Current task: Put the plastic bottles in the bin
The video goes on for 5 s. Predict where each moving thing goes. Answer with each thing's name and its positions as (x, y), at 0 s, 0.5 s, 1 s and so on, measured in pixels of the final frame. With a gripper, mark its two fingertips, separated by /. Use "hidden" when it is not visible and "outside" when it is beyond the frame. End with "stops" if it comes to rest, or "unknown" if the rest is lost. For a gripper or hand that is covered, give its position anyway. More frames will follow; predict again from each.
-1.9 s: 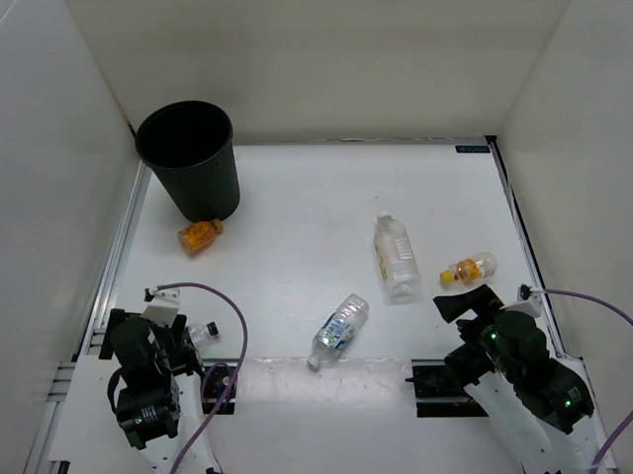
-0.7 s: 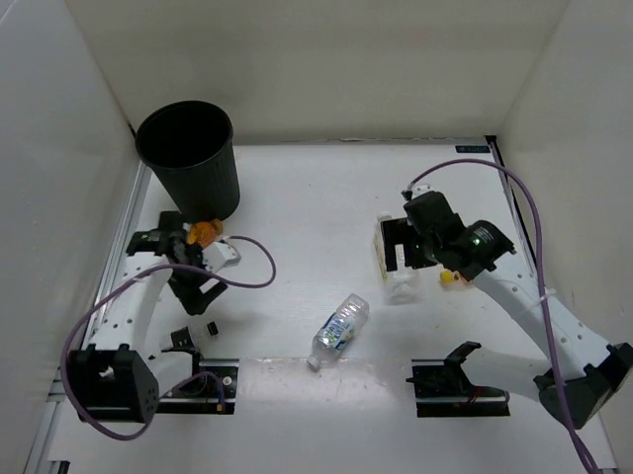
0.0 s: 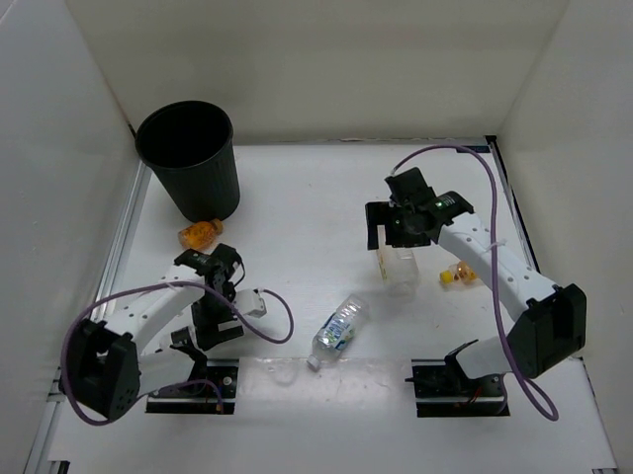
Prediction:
small clear bottle with black cap: (188, 337) (191, 328) (204, 245) hidden hidden hidden hidden hidden hidden hidden hidden
small clear bottle with yellow cap: (470, 269) (470, 269) (470, 269) (470, 269) (470, 269) (470, 268) (471, 265) (435, 214) (360, 170) (314, 159) (302, 164)
robot's left gripper: (202, 318)/(207, 349) (202, 327)/(206, 337) (222, 222)/(232, 234) (161, 58)/(180, 67) (180, 118)/(196, 124) (163, 109)/(200, 119) (163, 116)/(200, 125) (246, 176)/(268, 197) (293, 168)/(304, 191) (302, 177)/(311, 194) (297, 179)/(303, 189)
robot's right gripper: (369, 247)/(404, 244) (376, 242)/(411, 241) (376, 240)/(411, 239) (374, 222)/(408, 225) (448, 235)/(475, 259) (459, 256)/(481, 281) (460, 265)/(475, 282) (443, 216)/(460, 232) (330, 162)/(343, 170) (297, 160)/(308, 163) (290, 163)/(300, 167)

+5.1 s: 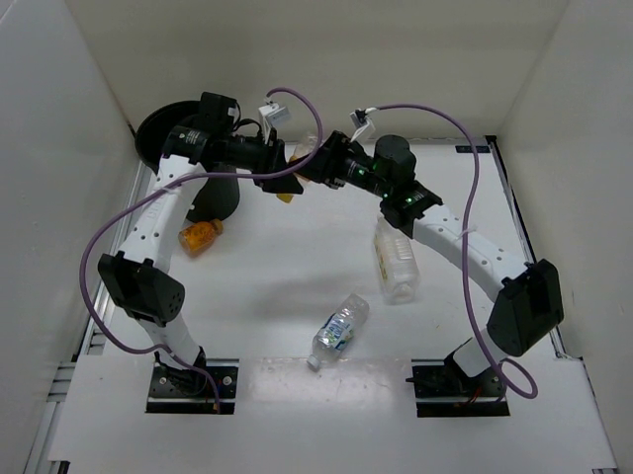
small clear bottle with yellow cap: (301, 165) (246, 103) hidden hidden hidden hidden hidden hidden hidden hidden hidden
large juice bottle with white cap: (397, 258) (397, 258) (397, 258) (397, 258) (398, 259) (383, 235) (338, 187) (316, 173) (305, 172) (300, 171) (294, 165)
robot's left gripper: (297, 180)/(303, 189) (233, 124)/(251, 133) (168, 123)/(190, 130) (154, 125)/(190, 135) (138, 118)/(180, 128) (187, 143)/(220, 158) (272, 171)/(282, 188) (294, 183)/(296, 197) (296, 185)/(296, 196) (295, 186)/(294, 195) (290, 182)/(288, 189)
robot's right gripper: (289, 163)/(300, 167) (315, 142)/(341, 147) (356, 175)/(389, 182) (373, 225)/(408, 224) (379, 237)/(411, 232) (371, 231)/(399, 232) (345, 139)/(355, 138) (311, 146)/(317, 147) (299, 149)/(303, 149) (292, 146)/(294, 147) (286, 146)/(290, 149)

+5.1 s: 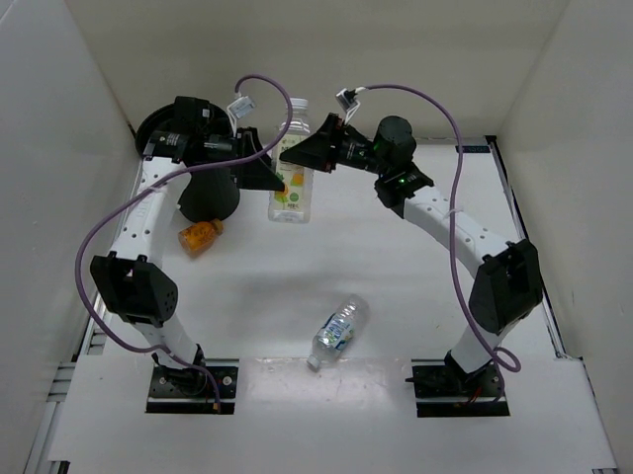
large juice bottle with white cap: (292, 163) (250, 124) (205, 79) hidden (197, 146) (202, 149) (202, 149) (201, 149) (199, 149) hidden hidden
water bottle with blue label: (338, 331) (338, 331) (338, 331) (338, 331) (338, 331) (338, 331) (338, 330) (332, 306) (315, 220) (299, 139) (300, 157)
robot's left gripper: (286, 178)/(285, 185) (256, 154)/(260, 161) (159, 90)/(194, 101) (154, 135)/(186, 148) (137, 118)/(175, 131) (148, 136)/(184, 148) (149, 143)/(184, 154) (146, 142)/(182, 153) (154, 108)/(192, 125) (278, 163)/(279, 171) (286, 155)/(284, 161)
robot's right gripper: (282, 153)/(289, 156) (335, 124)/(352, 119) (363, 157)/(392, 158) (360, 235)/(395, 246) (338, 285)/(374, 293) (340, 295)/(372, 312) (337, 303)/(367, 321) (339, 296)/(358, 308) (324, 168)/(343, 175) (299, 107)/(313, 108) (303, 123)/(316, 124)

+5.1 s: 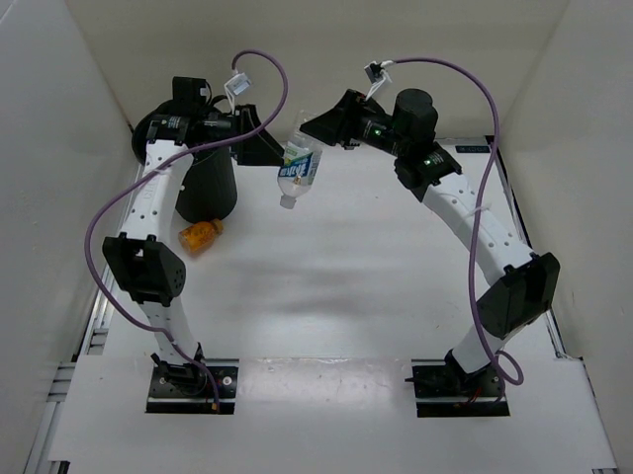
water bottle with blue label: (301, 161) (295, 163) (258, 113) hidden hidden (167, 150) stops
small orange bottle: (200, 235) (200, 235) (200, 235) (200, 235) (200, 235) (200, 235) (200, 235) (202, 239) (206, 239) (186, 153) (167, 80)
robot's left gripper: (287, 154)/(285, 161) (299, 168)/(295, 172) (271, 136)/(278, 144) (164, 93)/(188, 102) (157, 117)/(191, 132) (189, 203)/(211, 235) (194, 245)/(209, 273) (180, 228)/(200, 252) (185, 236)/(197, 251) (238, 174)/(253, 193) (140, 102)/(168, 106)
robot's right gripper: (302, 125)/(313, 127) (293, 127)/(303, 128) (302, 125)/(323, 130) (348, 142)/(379, 147) (359, 164)/(390, 170) (364, 191)/(395, 197) (385, 221)/(418, 234) (412, 289)/(445, 306) (412, 287)/(445, 303) (407, 272)/(440, 287) (405, 261)/(439, 277)

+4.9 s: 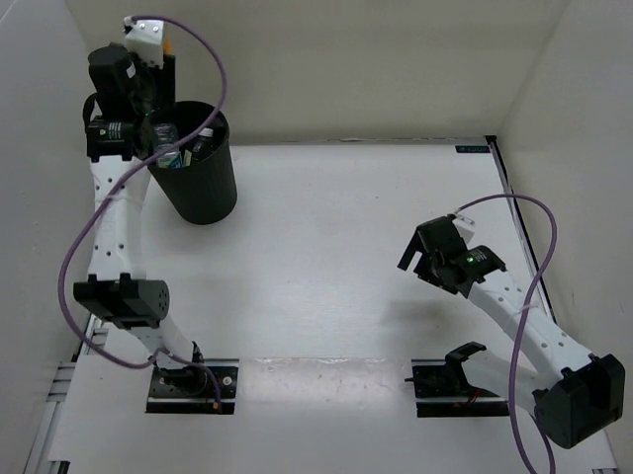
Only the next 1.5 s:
small orange bottle: (161, 57) (181, 131) hidden hidden
robot's left gripper: (140, 75)/(171, 82) (159, 143)/(185, 147) (129, 120)/(168, 122) (139, 245)/(176, 248)
robot's right gripper: (406, 264)/(439, 280) (405, 259)/(438, 275) (403, 258)/(436, 274) (409, 249)/(442, 264)

